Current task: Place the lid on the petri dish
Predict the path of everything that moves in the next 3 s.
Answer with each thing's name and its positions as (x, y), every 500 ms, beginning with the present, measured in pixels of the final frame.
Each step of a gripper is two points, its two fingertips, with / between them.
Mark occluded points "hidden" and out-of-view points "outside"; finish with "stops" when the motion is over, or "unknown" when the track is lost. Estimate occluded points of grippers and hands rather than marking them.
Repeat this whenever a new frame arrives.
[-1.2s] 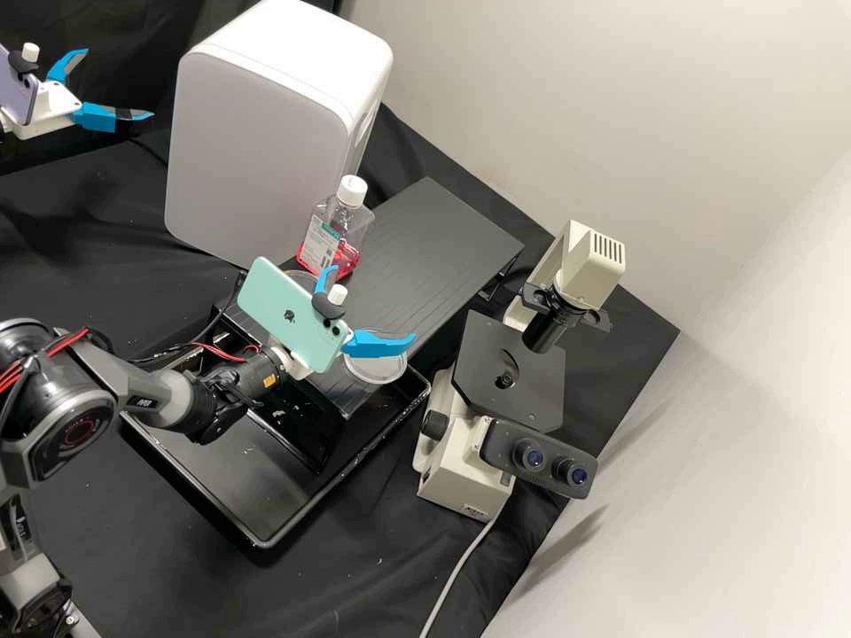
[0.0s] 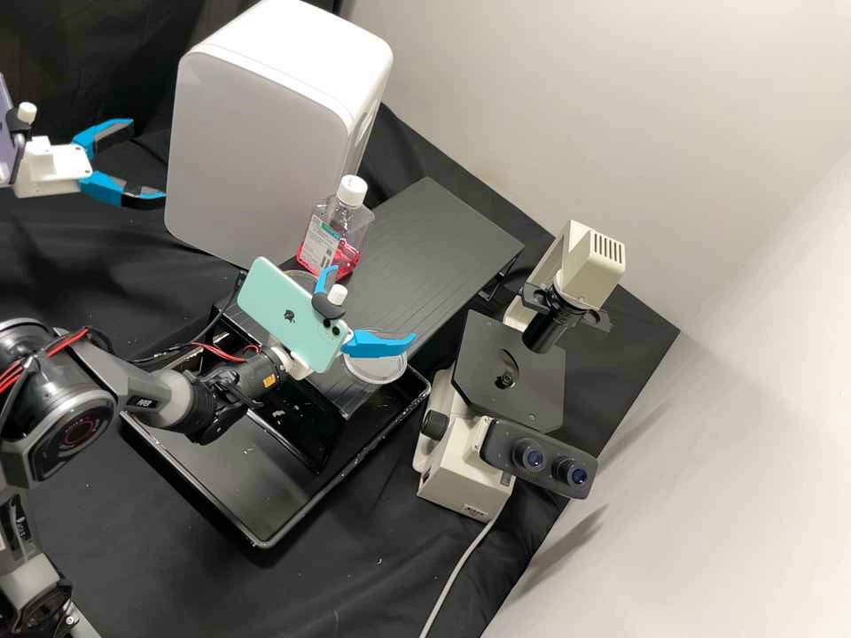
robot's left gripper: (146, 203)/(122, 134) (121, 282)/(135, 209) (121, 326)/(145, 254) (143, 324)/(147, 243) (140, 334)/(138, 244) (140, 319)/(133, 239) (133, 323)/(137, 249)

